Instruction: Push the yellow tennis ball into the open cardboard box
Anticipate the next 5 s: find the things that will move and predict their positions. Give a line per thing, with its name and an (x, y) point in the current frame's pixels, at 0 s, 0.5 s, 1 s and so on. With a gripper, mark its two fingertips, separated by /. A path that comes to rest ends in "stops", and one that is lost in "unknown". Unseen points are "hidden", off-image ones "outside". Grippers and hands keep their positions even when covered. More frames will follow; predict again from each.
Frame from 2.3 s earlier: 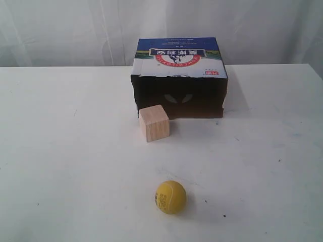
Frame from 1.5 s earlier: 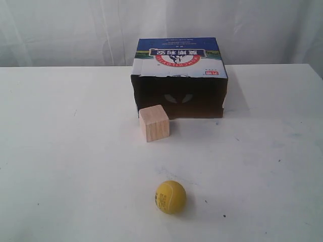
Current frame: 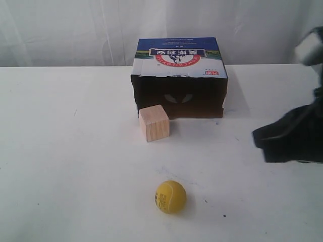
yellow tennis ball: (171, 197) (171, 197) (171, 197) (188, 188) (206, 179) (216, 174) (221, 171) (227, 172) (225, 170) (212, 158) (199, 145)
robot's right gripper: (259, 138)/(259, 138) (179, 177)/(179, 177) (163, 187)/(163, 187) (179, 178)/(179, 178) (194, 148)/(194, 148) (211, 161)/(211, 161) (211, 138)/(211, 138) (236, 154)/(236, 154) (230, 165)/(230, 165) (221, 137)/(221, 137) (201, 157)/(201, 157)

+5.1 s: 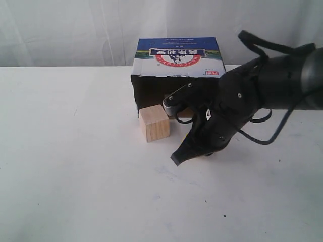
yellow tennis ball: (196, 143) (187, 131) (190, 130) (195, 131) hidden hidden hidden (178, 71) (161, 71) (156, 72) (160, 73)
robot's right gripper: (195, 151)/(195, 151) (185, 131)/(185, 131) (192, 129)/(192, 129) (206, 122)/(206, 122) (191, 135)/(191, 135) (189, 95)/(189, 95) (207, 117)/(207, 117) (217, 130)/(217, 130) (241, 130)/(241, 130) (300, 167)/(300, 167) (318, 183)/(318, 183)

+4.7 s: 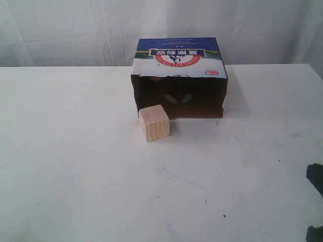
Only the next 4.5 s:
robot's right gripper: (311, 173)/(311, 173) outside outside outside outside stops

